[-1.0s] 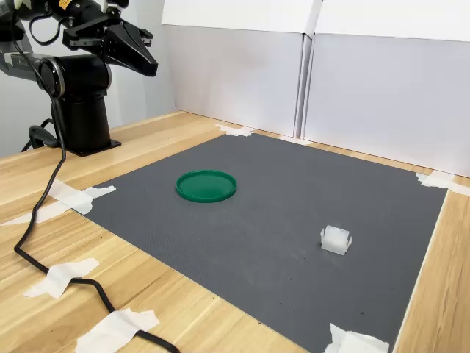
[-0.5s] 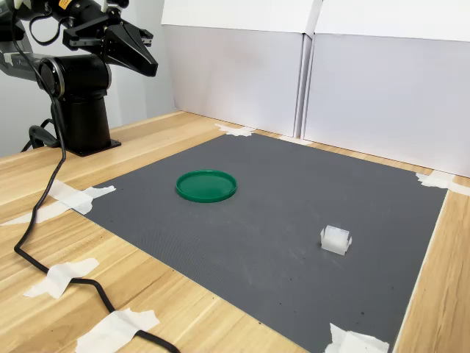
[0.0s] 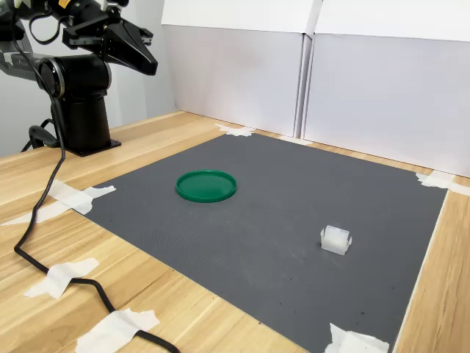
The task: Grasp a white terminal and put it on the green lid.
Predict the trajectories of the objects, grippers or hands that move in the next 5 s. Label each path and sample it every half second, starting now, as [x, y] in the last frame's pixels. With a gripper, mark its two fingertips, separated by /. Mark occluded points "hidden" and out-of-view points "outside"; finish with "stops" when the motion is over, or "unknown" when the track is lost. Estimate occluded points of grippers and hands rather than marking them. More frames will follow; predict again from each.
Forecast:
black robot gripper: [154, 73]/[156, 71] [163, 30]/[167, 29] [188, 33]/[192, 32] [212, 28]/[222, 28] [244, 40]/[260, 39] [294, 114]/[307, 103] [345, 188]/[353, 167] [349, 238]/[356, 213] [339, 259]/[347, 232] [337, 261]/[344, 236] [335, 234]/[341, 218]

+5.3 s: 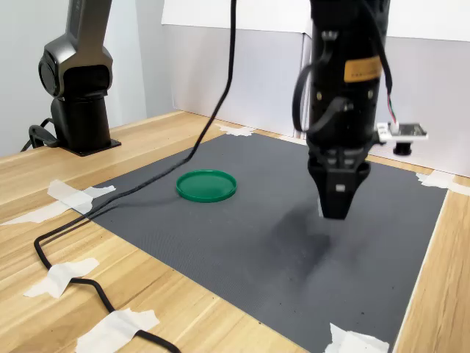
white terminal connector: [333, 207] [272, 106] [210, 109] [201, 136] [211, 151] [207, 163] [206, 172] stops
black robot gripper: [334, 218]/[339, 207] [275, 113]/[279, 108] [213, 115]/[217, 111] [204, 142]/[208, 138] [215, 158]/[218, 152] [210, 171]/[213, 165] [209, 178]/[212, 167] [214, 142]/[216, 131] [201, 108]/[204, 101] [176, 94]/[180, 88] [150, 80]/[155, 75]

